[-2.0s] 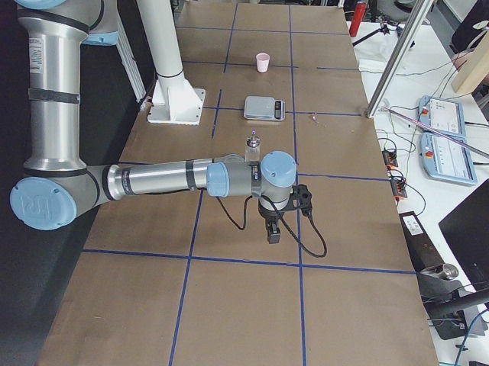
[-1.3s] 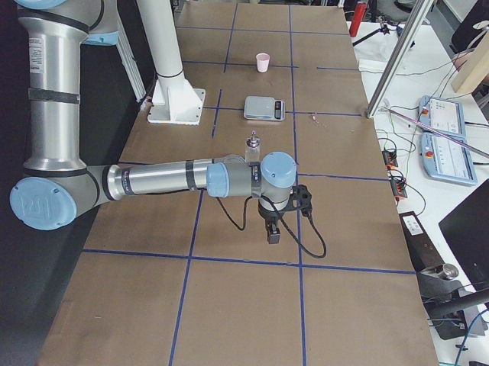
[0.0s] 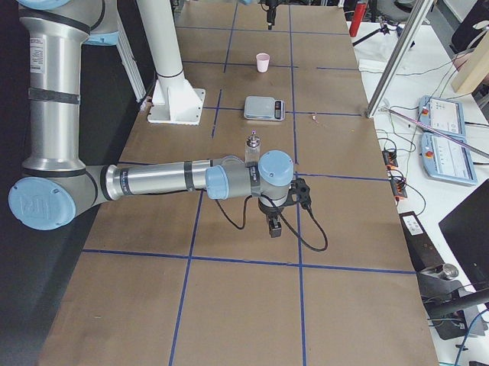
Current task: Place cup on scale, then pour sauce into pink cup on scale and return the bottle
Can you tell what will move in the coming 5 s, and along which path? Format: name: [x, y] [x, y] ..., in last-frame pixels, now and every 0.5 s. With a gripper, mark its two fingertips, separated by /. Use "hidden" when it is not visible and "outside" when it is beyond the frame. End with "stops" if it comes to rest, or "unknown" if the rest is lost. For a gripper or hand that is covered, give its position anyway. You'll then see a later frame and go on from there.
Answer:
pink cup: [263, 63] [263, 63] [263, 63] [263, 63] [263, 65] [263, 73] [264, 83] [265, 93] [264, 96] stops
robot's left gripper: [272, 28]/[270, 32] [264, 43]/[263, 48] [262, 51]/[262, 57] [260, 56]/[259, 61] [260, 62]/[260, 62] [269, 67]/[269, 68] [265, 84]/[265, 85] [262, 91]/[262, 92] [260, 93]/[261, 93] [260, 92]/[260, 94] [262, 81]/[264, 85]
robot's right gripper: [266, 207]/[272, 232] [266, 204]/[273, 229] [265, 201]/[272, 225] [265, 200]/[271, 225] [265, 201]/[272, 225] [266, 200]/[274, 224] [267, 198]/[276, 221] [266, 197]/[276, 220] [266, 196]/[275, 219] [265, 195]/[275, 218] [264, 183]/[274, 206]

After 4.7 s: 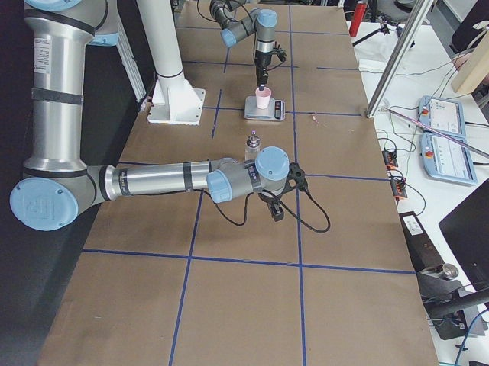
robot's left gripper: [259, 89]/[261, 92] [266, 77]/[268, 80] [272, 71]/[274, 75] [276, 68]/[278, 72] [283, 61]/[284, 65] [291, 46]/[289, 51] [296, 35]/[293, 40] [296, 31]/[293, 37] [297, 29]/[294, 35] stops
robot's right gripper: [264, 192]/[274, 214] [264, 174]/[272, 197] [257, 151]/[263, 172] [235, 137]/[240, 157] [229, 136]/[232, 154] [231, 137]/[234, 154] [235, 142]/[237, 158] [238, 143]/[240, 159] [244, 147]/[245, 162] [247, 149]/[247, 165] [248, 150]/[249, 165]

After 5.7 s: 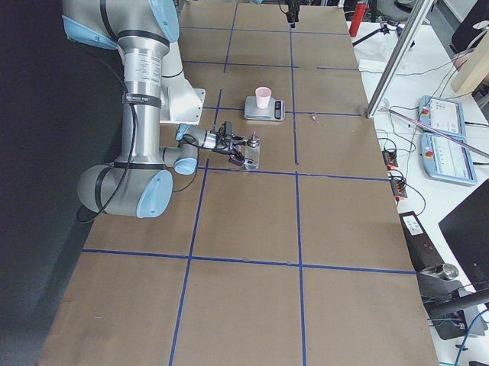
clear glass sauce bottle: [252, 153] [252, 153] [254, 150] [255, 148] [259, 137] [264, 121] [268, 107] stops
robot's right gripper: [252, 147]/[253, 162] [256, 150]/[257, 165] [258, 147]/[259, 160] [260, 147]/[261, 157] [264, 139]/[265, 148] [271, 123]/[273, 129] [272, 110]/[275, 112] [270, 111]/[274, 109] [267, 109]/[272, 103] [270, 112]/[274, 105] [272, 112]/[277, 103]

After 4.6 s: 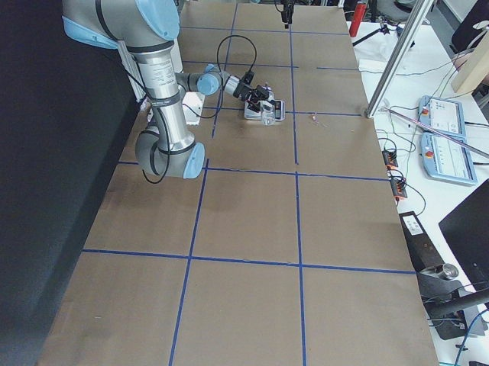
clear glass sauce bottle: [267, 107] [269, 106] [271, 106] [273, 105] [273, 104] [272, 104] [269, 105] [266, 106] [264, 113] [263, 129] [262, 141]
robot's right gripper: [270, 113]/[275, 105] [273, 112]/[278, 103] [275, 113]/[280, 103] [276, 112]/[281, 101] [277, 110]/[281, 99] [277, 107]/[281, 96] [273, 108]/[277, 100] [269, 107]/[272, 108] [269, 109]/[269, 117] [270, 128]/[268, 138] [268, 141]/[266, 151]

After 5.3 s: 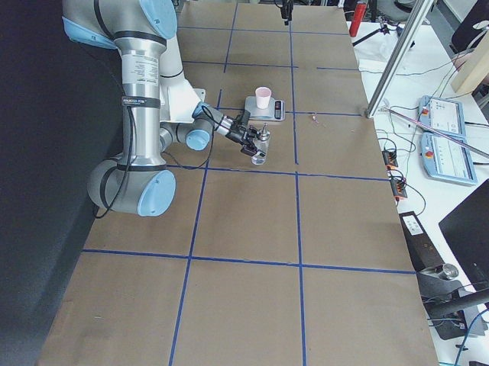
robot's right gripper: [267, 145]/[265, 155] [267, 148]/[265, 158] [267, 150]/[264, 160] [266, 151]/[264, 161] [266, 151]/[264, 160] [264, 149]/[261, 162] [261, 149]/[258, 163] [254, 149]/[252, 164] [245, 148]/[243, 163] [232, 157]/[230, 173] [228, 172]/[226, 188]

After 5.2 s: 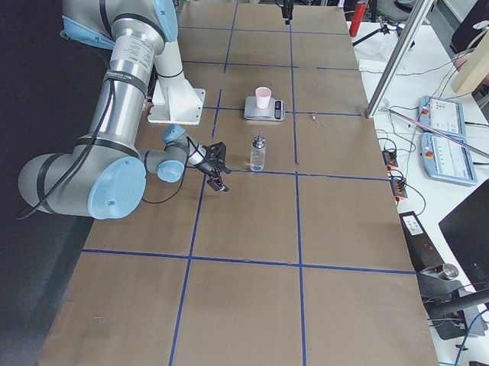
robot's left gripper: [290, 23]/[287, 28] [290, 25]/[287, 29] [290, 22]/[287, 27] [291, 8]/[286, 13] outside/[285, 2] outside outside/[279, 4] [276, 0]/[274, 6] outside/[277, 3] stops
robot's right gripper: [230, 174]/[228, 190] [239, 185]/[239, 202] [248, 202]/[251, 222] [263, 206]/[265, 228] [269, 211]/[275, 236] [256, 220]/[261, 246] [251, 224]/[254, 250] [261, 232]/[265, 258] [266, 232]/[271, 257] stops

